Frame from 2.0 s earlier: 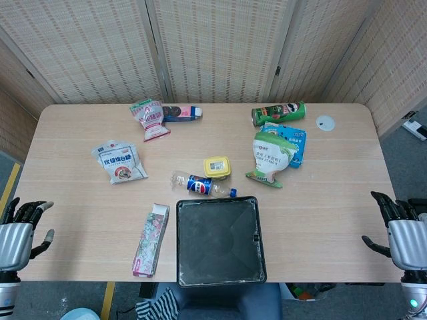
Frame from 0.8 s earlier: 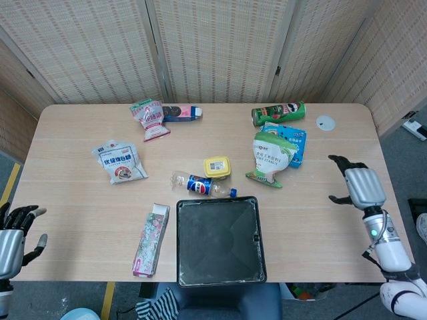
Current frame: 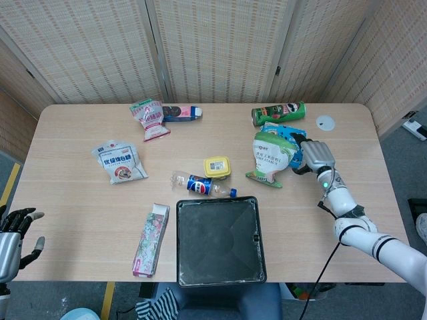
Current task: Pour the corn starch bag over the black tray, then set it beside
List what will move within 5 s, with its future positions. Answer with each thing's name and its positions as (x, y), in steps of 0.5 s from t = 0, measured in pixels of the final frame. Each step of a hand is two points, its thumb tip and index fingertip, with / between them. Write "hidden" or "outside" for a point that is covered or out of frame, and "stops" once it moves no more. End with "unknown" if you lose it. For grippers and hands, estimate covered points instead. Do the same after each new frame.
green and white corn starch bag: (271, 159) (271, 159) (267, 164) (264, 174) (264, 179) (267, 180) (283, 190) (290, 203) (280, 205) (273, 207) (269, 211)
right robot hand: (293, 169)/(291, 134) (288, 167)/(288, 134) (278, 169)/(276, 142) (273, 172)/(271, 155) (269, 175)/(269, 164) (274, 175)/(276, 168) (289, 186)/(291, 179) (296, 201)/(298, 194) (283, 212)/(284, 185) (277, 222)/(275, 184) (280, 225)/(274, 186)

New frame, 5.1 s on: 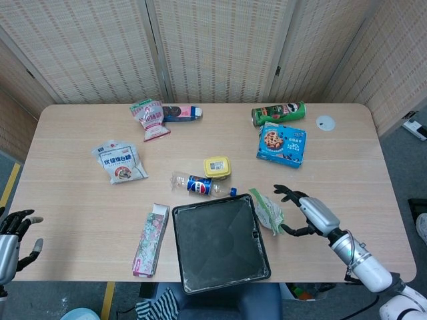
green and white corn starch bag: (268, 211) (268, 211) (268, 211) (268, 212) (269, 212) (267, 206) (254, 209) (233, 215) (228, 207) (230, 202) (228, 202)
right robot hand: (281, 225)/(274, 186) (302, 223)/(288, 185) (290, 226)/(273, 193) (280, 226)/(266, 196) (280, 226)/(268, 197) (281, 216)/(270, 192) (266, 208)/(256, 185) (240, 207)/(232, 188) (234, 203)/(227, 185) stops

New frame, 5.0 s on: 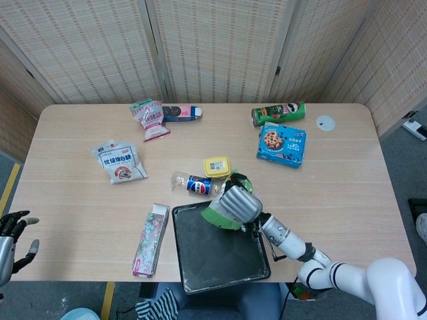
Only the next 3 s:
green and white corn starch bag: (228, 202) (238, 204) (254, 207) (272, 211) (269, 215) (264, 213) (264, 213)
left robot hand: (37, 240)/(38, 220) (39, 240)/(40, 220) (44, 240)/(46, 220) (51, 240)/(53, 221) (53, 239)/(55, 220) (54, 237)/(56, 217) (57, 236)/(59, 216)
right robot hand: (234, 204)/(227, 185) (248, 205)/(239, 185) (264, 212)/(256, 192) (278, 221)/(275, 201) (274, 228)/(271, 200) (287, 227)/(278, 197) (342, 227)/(342, 198)

